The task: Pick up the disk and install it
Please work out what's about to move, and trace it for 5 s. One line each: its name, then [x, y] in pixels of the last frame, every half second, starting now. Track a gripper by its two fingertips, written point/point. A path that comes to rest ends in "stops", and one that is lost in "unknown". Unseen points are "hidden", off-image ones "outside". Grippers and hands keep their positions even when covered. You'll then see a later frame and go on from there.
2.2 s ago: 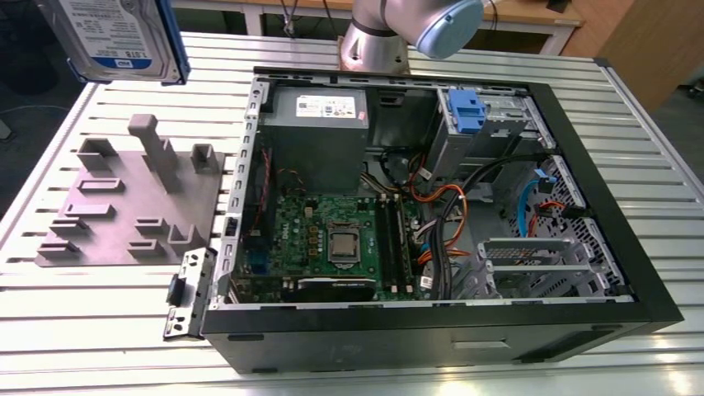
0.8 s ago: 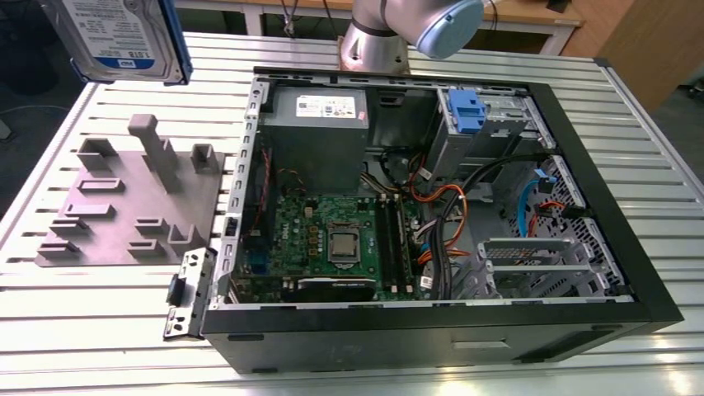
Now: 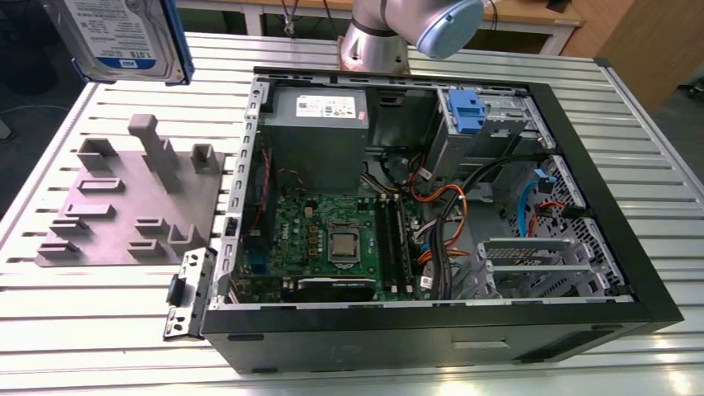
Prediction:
hard disk in blue caddy: [117, 20] [118, 20] [120, 20] [121, 20] [123, 20] [123, 20] [125, 20] [126, 20] stops

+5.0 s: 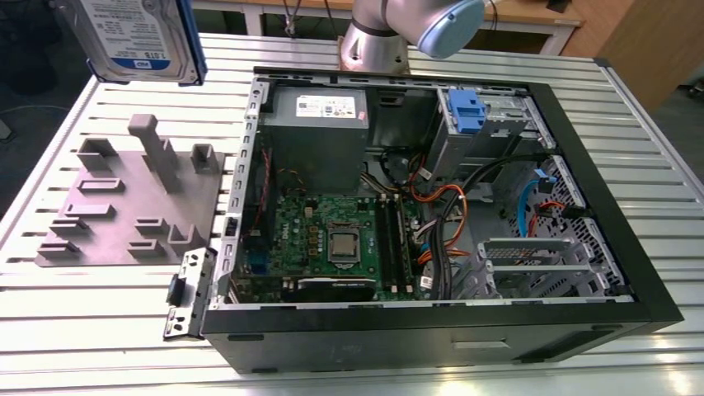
hard disk in blue caddy: [132, 20] [133, 20] [134, 20] [136, 21] [140, 21] [143, 22] [146, 22] [150, 23] [155, 23] [160, 23] [164, 23]

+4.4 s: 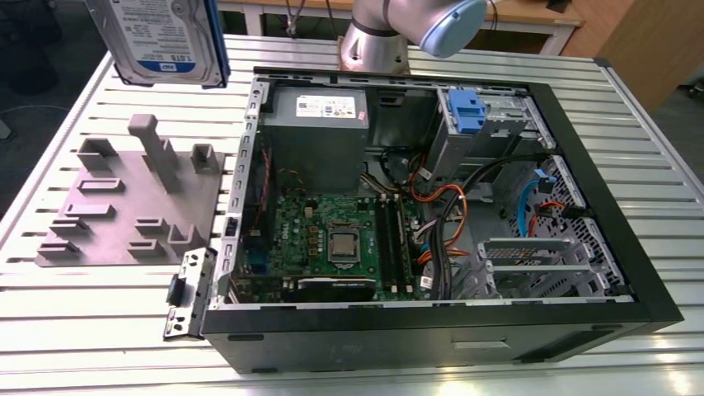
hard disk in blue caddy: [160, 23] [163, 23] [167, 23] [171, 23] [174, 23] [176, 23] [178, 23] [181, 23] [184, 24] [187, 24] [190, 24]

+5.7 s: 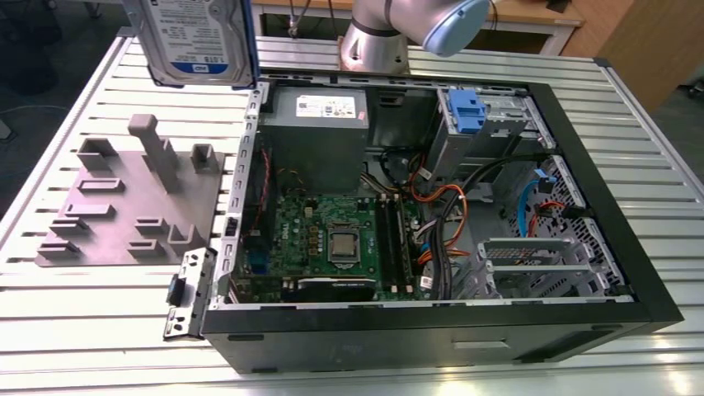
hard disk in blue caddy: [195, 24] [197, 24] [199, 24] [201, 24] [204, 24] [206, 24] [210, 25] [215, 25] [219, 26] [223, 26] [233, 27]

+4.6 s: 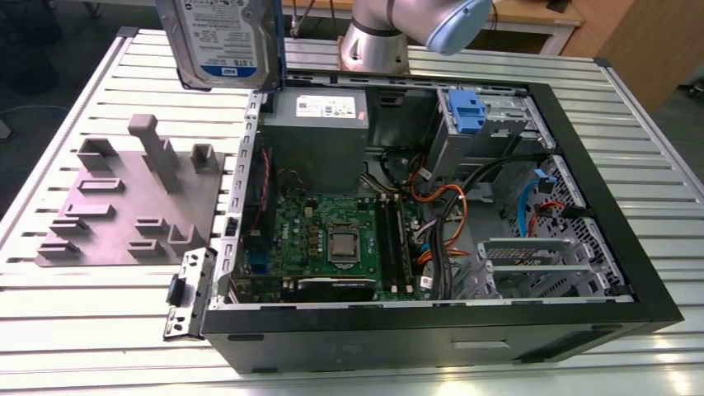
hard disk in blue caddy: [224, 26] [235, 27] [238, 30] [238, 35] [238, 39] [250, 41] [268, 42] [279, 42] [288, 43] [292, 43] [296, 43]
gripper: outside outside outside outside outside outside outside outside outside outside/[251, 0] outside/[256, 1]

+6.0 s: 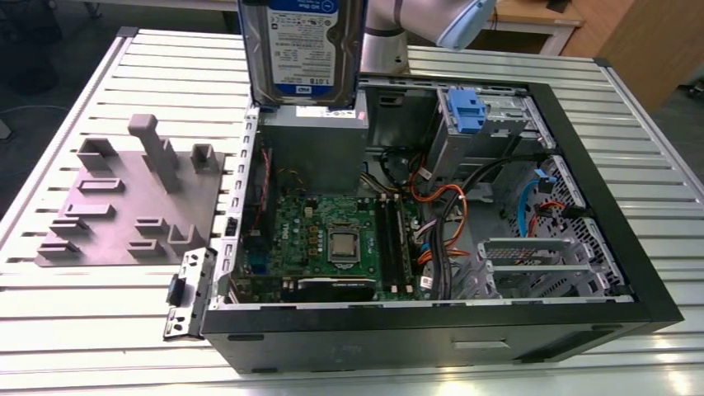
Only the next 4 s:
hard disk in blue caddy: [305, 43] [320, 46] [336, 50] [352, 53] [366, 56] [372, 57] stops
gripper: outside/[257, 1] outside/[259, 7] outside/[280, 11] outside/[305, 15] [330, 4]/[329, 19] [333, 4]/[333, 20] stops

